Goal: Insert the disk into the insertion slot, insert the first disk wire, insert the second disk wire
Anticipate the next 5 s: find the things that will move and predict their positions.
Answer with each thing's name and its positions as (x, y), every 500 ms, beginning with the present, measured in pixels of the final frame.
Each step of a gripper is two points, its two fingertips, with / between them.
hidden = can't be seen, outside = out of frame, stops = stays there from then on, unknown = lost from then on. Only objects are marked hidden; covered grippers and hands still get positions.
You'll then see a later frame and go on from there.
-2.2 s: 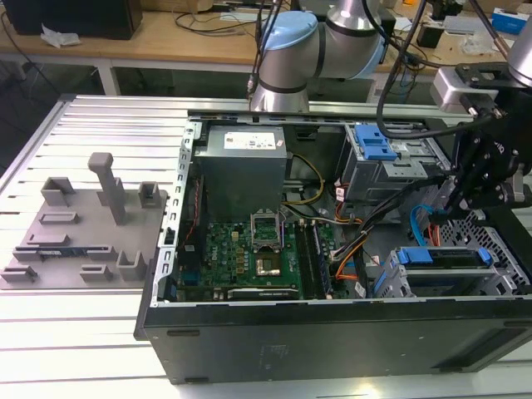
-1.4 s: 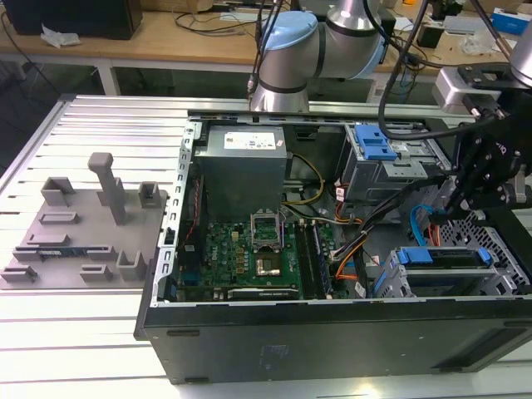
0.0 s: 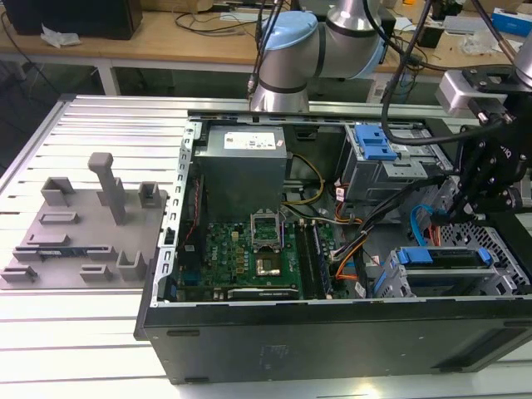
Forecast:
gripper: (461, 212)/(463, 217) (463, 216)/(465, 221) (467, 217)/(469, 222) (472, 224)/(475, 228) (473, 226)/(476, 231) stops

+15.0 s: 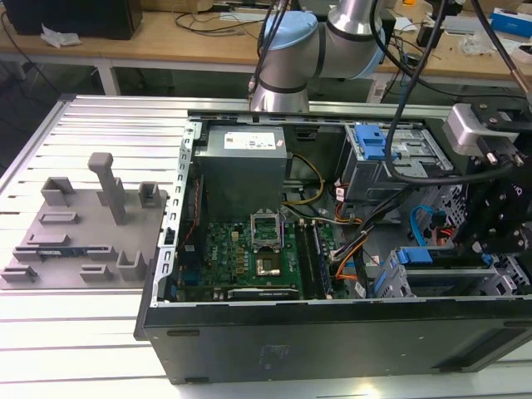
gripper: (468, 243)/(470, 249) (475, 227)/(482, 241) (486, 212)/(493, 227) (486, 212)/(493, 227) (486, 212)/(493, 227) (486, 212)/(493, 227) (480, 207)/(487, 220) (473, 204)/(481, 216) (461, 199)/(469, 210) (448, 203)/(455, 215) (445, 207)/(453, 218)

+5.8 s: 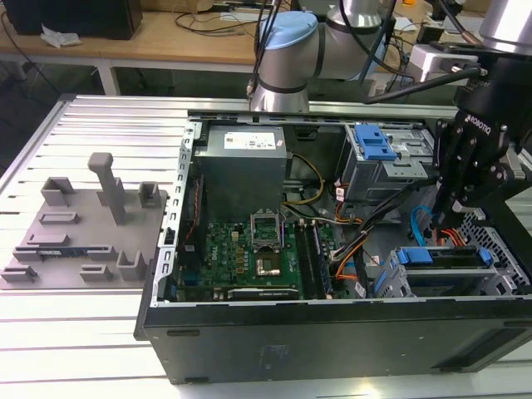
gripper: (443, 212)/(452, 223) (442, 212)/(450, 223) (443, 214)/(448, 221) (444, 215)/(448, 221) (445, 216)/(447, 219) (448, 221)/(450, 225) (450, 225)/(452, 229) (451, 226)/(453, 230) (451, 230)/(454, 234) stops

